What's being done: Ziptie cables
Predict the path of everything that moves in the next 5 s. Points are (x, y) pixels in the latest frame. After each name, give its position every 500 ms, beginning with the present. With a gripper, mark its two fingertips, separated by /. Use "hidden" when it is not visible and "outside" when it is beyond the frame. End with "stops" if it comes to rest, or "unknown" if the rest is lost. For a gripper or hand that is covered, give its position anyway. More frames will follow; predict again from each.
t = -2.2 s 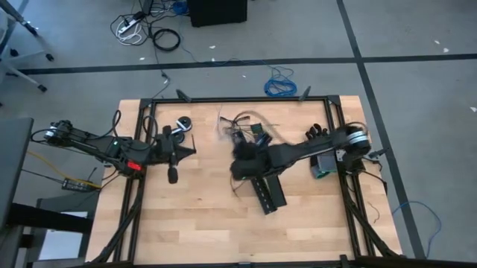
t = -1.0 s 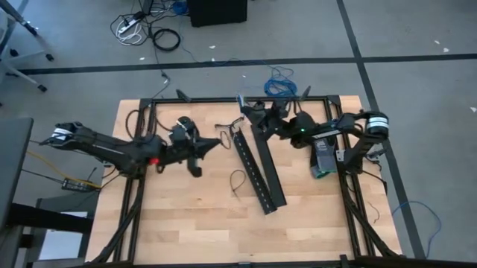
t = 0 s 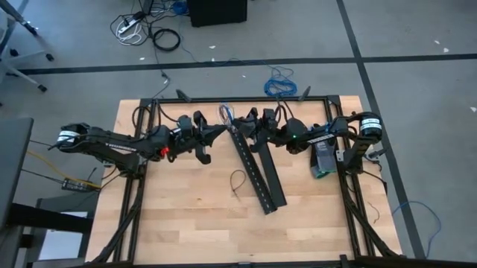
bundle of coloured wires: (227, 116) (223, 120) (219, 124) (223, 136) (228, 150) (231, 150) (233, 147) stops
black zip tie loop: (230, 123) (228, 125) (226, 128) (217, 128) (206, 129) stops
robot's left gripper: (226, 127)/(226, 127) (226, 127)/(226, 127) (230, 133)/(230, 133) (215, 135)/(215, 135) (206, 137)/(206, 137) stops
robot's right gripper: (232, 120)/(232, 120) (228, 125)/(228, 125) (226, 131)/(226, 131) (238, 120)/(238, 120) (247, 160)/(247, 160) (266, 159)/(266, 159) (271, 152)/(271, 150) (266, 147)/(270, 139) (256, 149)/(263, 148) (256, 160)/(264, 161) (247, 151)/(254, 153)

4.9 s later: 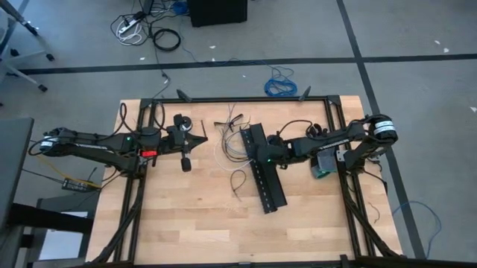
bundle of coloured wires: (233, 146) (233, 146) (233, 146) (233, 146) (233, 146) (233, 146) (233, 145) (240, 135) (247, 126) (262, 108) (255, 135)
robot's right gripper: (252, 156)/(259, 159) (253, 149)/(257, 141) (266, 158)/(265, 149) (262, 158)/(260, 149) (260, 157)/(259, 150) (260, 157)/(259, 150) (260, 151)/(260, 150) (267, 124)/(267, 124) (279, 124)/(279, 124) (294, 93)/(294, 93) (279, 138)/(279, 138)

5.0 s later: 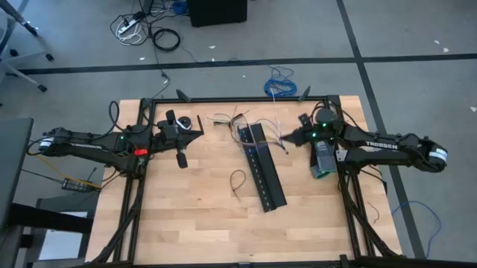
bundle of coloured wires: (255, 135) (251, 142) (250, 146) stops
robot's right gripper: (279, 138)/(279, 138) (274, 154)/(274, 153) (273, 156)/(273, 155) (277, 163)/(277, 157) (271, 168)/(271, 160) (267, 168)/(267, 159) (270, 168)/(269, 160) (271, 170)/(269, 161) (269, 166)/(268, 157) (272, 171)/(271, 162) (271, 173)/(269, 162)

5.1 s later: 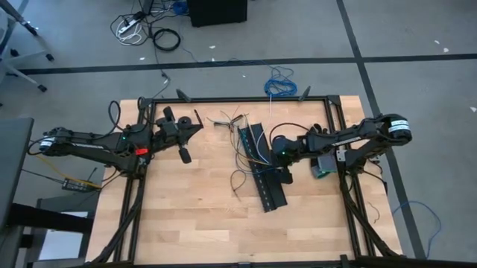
bundle of coloured wires: (249, 148) (248, 147) (247, 145) (250, 140) (271, 119) (267, 107) (243, 108) (241, 110) (233, 116) (220, 127) (215, 137)
black zip tie loop: (198, 118) (198, 117) (198, 117) (199, 117) (206, 120) (216, 124) (227, 128) (231, 126) (231, 126) (223, 132) (218, 144)
robot's left gripper: (202, 126)/(202, 126) (202, 126)/(202, 126) (202, 126)/(202, 126) (202, 126)/(202, 126) (203, 127)/(203, 127) (226, 138)/(226, 138) (226, 128)/(226, 128) (230, 130)/(230, 130) (230, 132)/(230, 132) (223, 135)/(223, 135) (218, 143)/(218, 143)
robot's right gripper: (270, 174)/(268, 162) (267, 170)/(266, 161) (266, 167)/(265, 163) (264, 152)/(264, 152) (287, 115)/(287, 115) (263, 110)/(263, 110) (249, 115)/(248, 115) (247, 114)/(247, 114) (233, 122)/(233, 122) (223, 135)/(223, 135) (217, 150)/(217, 150)

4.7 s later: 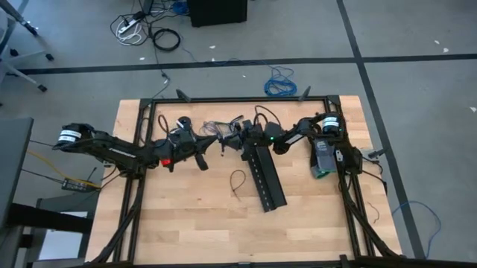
bundle of coloured wires: (215, 132) (215, 139) stops
black zip tie loop: (219, 136) (217, 147) (215, 148) (209, 147) stops
robot's left gripper: (217, 137)/(217, 137) (220, 146)/(220, 146) (218, 149)/(218, 149) (211, 146)/(211, 146) stops
robot's right gripper: (219, 141)/(219, 141) (217, 155)/(217, 154) (219, 155)/(217, 150) (223, 155)/(219, 148) (219, 169)/(215, 162) (217, 166)/(212, 165) (216, 161)/(211, 161) (213, 162)/(209, 162) (209, 162)/(209, 162) (209, 165)/(207, 164) (208, 171)/(208, 170)

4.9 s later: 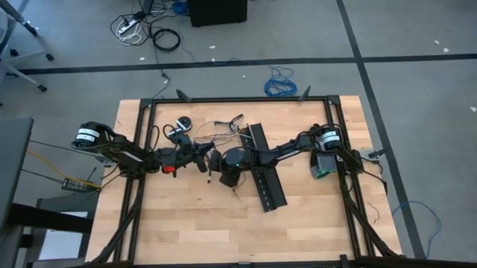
bundle of coloured wires: (213, 141) (214, 141) (209, 133) (206, 127) (190, 127) (187, 125) (185, 124) (187, 123) (222, 127) (226, 155) (227, 169)
black zip tie loop: (212, 144) (212, 142) (205, 121) (189, 110) (176, 107) (176, 104) (176, 101) (179, 106) (216, 128) (227, 153) (227, 164)
robot's left gripper: (214, 144)/(214, 144) (214, 142)/(214, 142) (204, 118)/(204, 118) (188, 106)/(188, 106) (169, 98)/(169, 98) (177, 99)/(177, 99) (168, 93)/(168, 93) (180, 104)/(180, 104) (214, 128)/(214, 128) (227, 149)/(227, 149) (228, 160)/(228, 160)
robot's right gripper: (209, 170)/(207, 168) (205, 162)/(205, 162) (206, 129)/(206, 129) (188, 115)/(188, 115) (182, 99)/(182, 99) (190, 87)/(190, 87) (187, 92)/(187, 92) (191, 102)/(191, 102) (229, 119)/(229, 119) (242, 173)/(242, 173) (240, 199)/(240, 199)

